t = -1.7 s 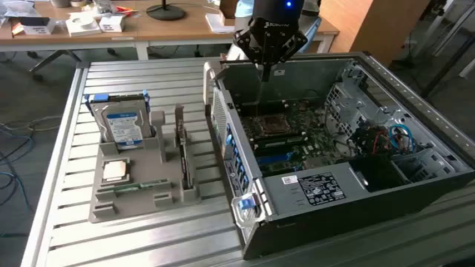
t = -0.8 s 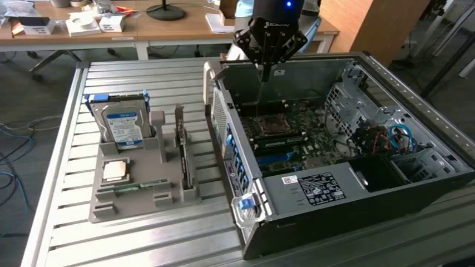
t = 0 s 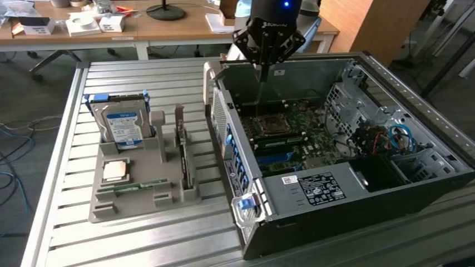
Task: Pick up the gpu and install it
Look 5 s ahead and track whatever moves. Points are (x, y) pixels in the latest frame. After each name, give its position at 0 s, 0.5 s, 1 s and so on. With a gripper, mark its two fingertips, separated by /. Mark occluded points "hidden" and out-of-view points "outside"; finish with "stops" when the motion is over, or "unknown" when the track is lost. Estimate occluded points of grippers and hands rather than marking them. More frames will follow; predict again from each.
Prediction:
black two-finger gripper: (261, 81)/(265, 81) (256, 81)/(260, 81) (251, 81)/(255, 81) (248, 82)/(251, 82) (244, 82)/(248, 82) (241, 83)/(245, 83) (238, 83)/(241, 83) (234, 83)/(238, 83) (231, 84)/(235, 84) (227, 84)/(231, 84) (222, 85)/(226, 85)

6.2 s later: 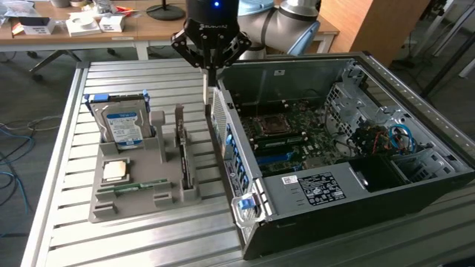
black two-finger gripper: (210, 86)/(214, 86) (203, 87)/(207, 87) (197, 87)/(201, 87) (190, 88)/(194, 88) (183, 88)/(188, 88) (182, 89)/(187, 89) (182, 90)/(186, 90) (182, 93)/(187, 93) (182, 99)/(187, 99) (182, 104)/(186, 104) (180, 108)/(185, 108)

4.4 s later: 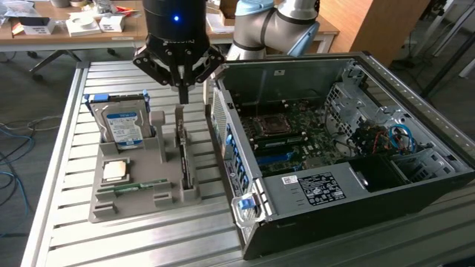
black two-finger gripper: (182, 103)/(186, 103) (180, 107)/(185, 107) (178, 110)/(183, 110) (176, 111)/(181, 111) (174, 112)/(180, 112) (174, 113)/(180, 113) (174, 115)/(180, 115) (174, 115)/(180, 115) (173, 115)/(182, 115) (170, 115)/(185, 114) (168, 116)/(187, 115)

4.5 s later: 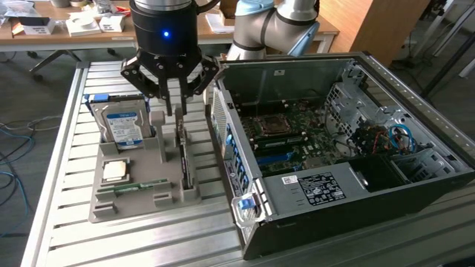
black two-finger gripper: (170, 115)/(185, 114) (168, 116)/(187, 115) (167, 117)/(188, 116) (167, 119)/(189, 117) (167, 121)/(189, 119) (168, 123)/(189, 121) (168, 125)/(190, 123) (169, 127)/(190, 126) (169, 130)/(190, 128) (170, 133)/(190, 131) (170, 135)/(190, 133)

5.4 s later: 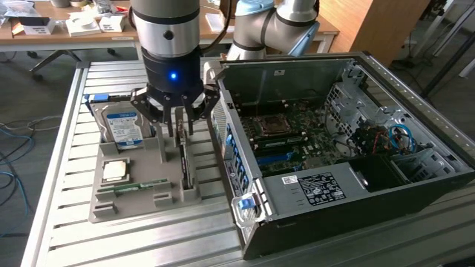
black two-finger gripper: (171, 136)/(191, 134) (172, 137)/(192, 136) (173, 140)/(192, 138) (174, 143)/(192, 142) (174, 144)/(192, 142) (174, 145)/(192, 143) (174, 146)/(192, 144) (174, 148)/(192, 146) stops

